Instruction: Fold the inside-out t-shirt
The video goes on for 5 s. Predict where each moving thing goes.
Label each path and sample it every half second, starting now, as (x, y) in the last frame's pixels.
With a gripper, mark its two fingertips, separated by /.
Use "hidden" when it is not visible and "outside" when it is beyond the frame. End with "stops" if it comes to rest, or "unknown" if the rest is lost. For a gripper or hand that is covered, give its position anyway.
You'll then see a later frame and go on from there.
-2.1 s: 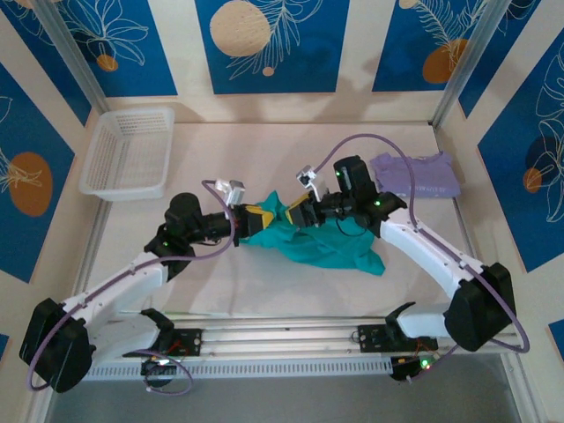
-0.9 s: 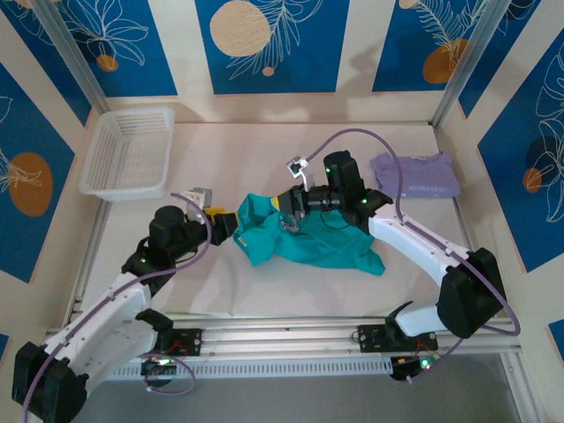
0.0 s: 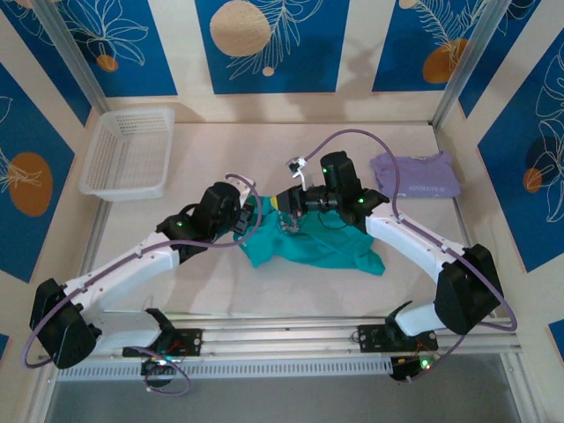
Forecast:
robot's left gripper: (241, 202)/(249, 206) (238, 206)/(239, 206) (243, 200)/(243, 200) (254, 201)/(254, 201) (255, 201)/(255, 201) (252, 202)/(252, 203) (241, 203)/(241, 203) (240, 213)/(241, 213) (236, 218)/(236, 218) (240, 220)/(245, 220) (237, 220)/(253, 222)
robot's right gripper: (271, 201)/(272, 201) (273, 200)/(274, 200) (277, 195)/(277, 195) (280, 209)/(287, 204) (278, 214)/(289, 209) (291, 208)/(292, 208) (292, 206)/(293, 206) (285, 220)/(285, 219) (284, 231)/(284, 230) (296, 226)/(296, 226) (316, 218)/(317, 218)

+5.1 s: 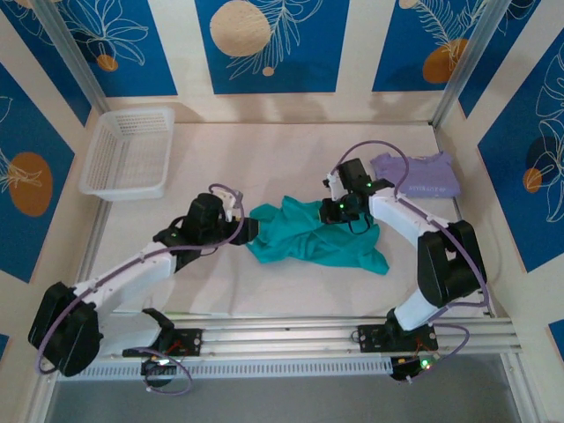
teal t-shirt: (318, 234) (320, 234) (319, 233) (319, 232) (318, 232) (316, 226) (305, 201) (294, 183) (302, 201) stops
robot's left gripper: (240, 221)/(256, 224) (236, 224)/(253, 228) (235, 223)/(253, 227) (233, 227)/(251, 230) (243, 213)/(260, 212) (261, 214)/(262, 214) (251, 148)/(251, 148) (230, 225)/(245, 226) (246, 201)/(262, 201) (264, 196)/(272, 197) (264, 180)/(264, 180)
robot's right gripper: (322, 217)/(324, 217) (296, 204)/(306, 200) (287, 203)/(287, 203) (308, 194)/(316, 193) (337, 196)/(354, 196) (342, 203)/(346, 203) (363, 130)/(363, 130) (348, 219)/(363, 219) (310, 199)/(328, 196) (302, 179)/(316, 176) (314, 167)/(314, 166)

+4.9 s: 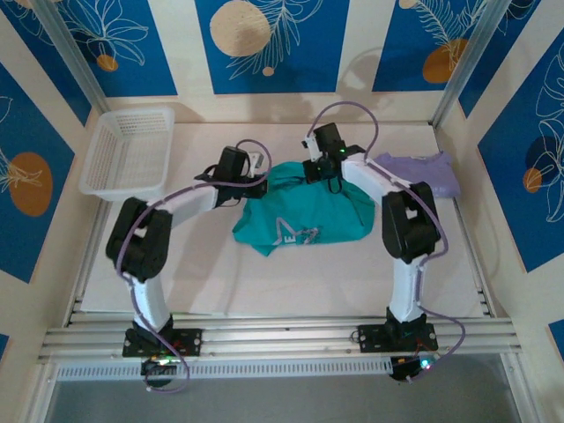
teal t-shirt: (305, 207) (303, 210) (303, 218) (302, 221) (303, 223) (302, 224) (301, 225) (300, 226) (297, 228) (296, 232) (302, 235)
robot's left gripper: (267, 187)/(267, 187) (249, 187)/(249, 187) (248, 208)/(248, 208) (255, 242)/(266, 250) (278, 229)/(289, 241) (286, 235)/(287, 235) (285, 223)/(285, 223) (282, 223)/(282, 223) (276, 216)/(276, 216) (252, 199)/(265, 204) (272, 222)/(282, 231)
robot's right gripper: (310, 171)/(311, 171) (325, 181)/(325, 181) (320, 213)/(321, 213) (312, 235)/(313, 235) (310, 230)/(311, 230) (312, 229)/(312, 229) (310, 228)/(318, 224) (296, 237)/(308, 224) (297, 229)/(297, 229) (289, 219)/(290, 219) (295, 216)/(295, 216)

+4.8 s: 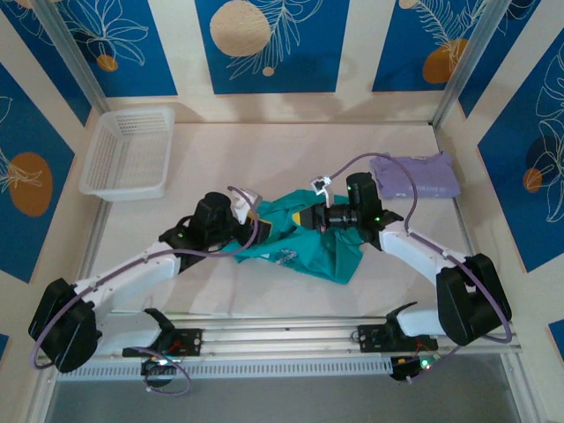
robot's left gripper: (259, 217)/(270, 225) (281, 223)/(289, 231) (291, 224)/(291, 224) (287, 210)/(287, 210) (291, 206)/(291, 206) (290, 205)/(290, 205) (287, 195)/(287, 195) (266, 190)/(276, 191) (286, 206)/(295, 208) (288, 191)/(288, 191) (284, 192)/(284, 192)
robot's right gripper: (294, 216)/(294, 216) (296, 216)/(296, 216) (301, 217)/(302, 217) (311, 193)/(321, 188) (282, 239)/(290, 231) (285, 209)/(288, 207) (299, 206)/(300, 205) (306, 213)/(307, 213) (308, 212)/(309, 212) (324, 208)/(324, 208) (322, 220)/(331, 213)

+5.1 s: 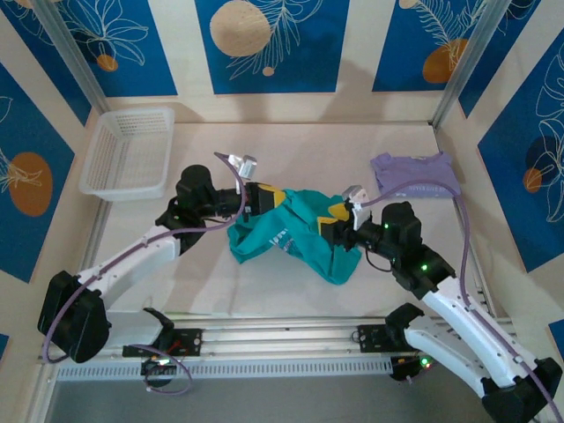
robot's left gripper: (283, 194)/(283, 194) (282, 199)/(283, 199) (281, 199)/(281, 199) (256, 194)/(265, 198) (266, 209)/(276, 217) (282, 209)/(286, 212) (277, 204)/(277, 204) (268, 187)/(268, 187) (268, 188)/(268, 189) (267, 188)/(268, 188) (252, 185)/(252, 185)
robot's right gripper: (318, 219)/(329, 210) (291, 218)/(303, 200) (308, 199)/(309, 198) (288, 201)/(288, 200) (283, 198)/(283, 198) (285, 197)/(285, 197) (294, 196)/(295, 196) (289, 185)/(291, 183) (295, 210)/(303, 202) (290, 203)/(297, 200) (306, 189)/(307, 188)

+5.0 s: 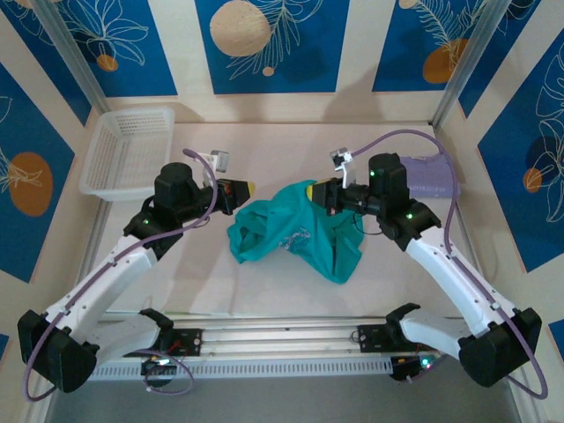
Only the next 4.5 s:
robot's left gripper: (253, 185)/(253, 185) (260, 200)/(263, 202) (290, 223)/(304, 237) (260, 194)/(260, 194) (257, 202)/(257, 202) (268, 198)/(268, 198) stops
robot's right gripper: (306, 189)/(307, 188) (299, 195)/(299, 195) (296, 192)/(296, 192) (303, 196)/(303, 196) (298, 202)/(298, 202) (302, 206)/(306, 205) (293, 221)/(296, 215) (286, 217)/(289, 213) (289, 222)/(294, 215) (284, 222)/(284, 221)

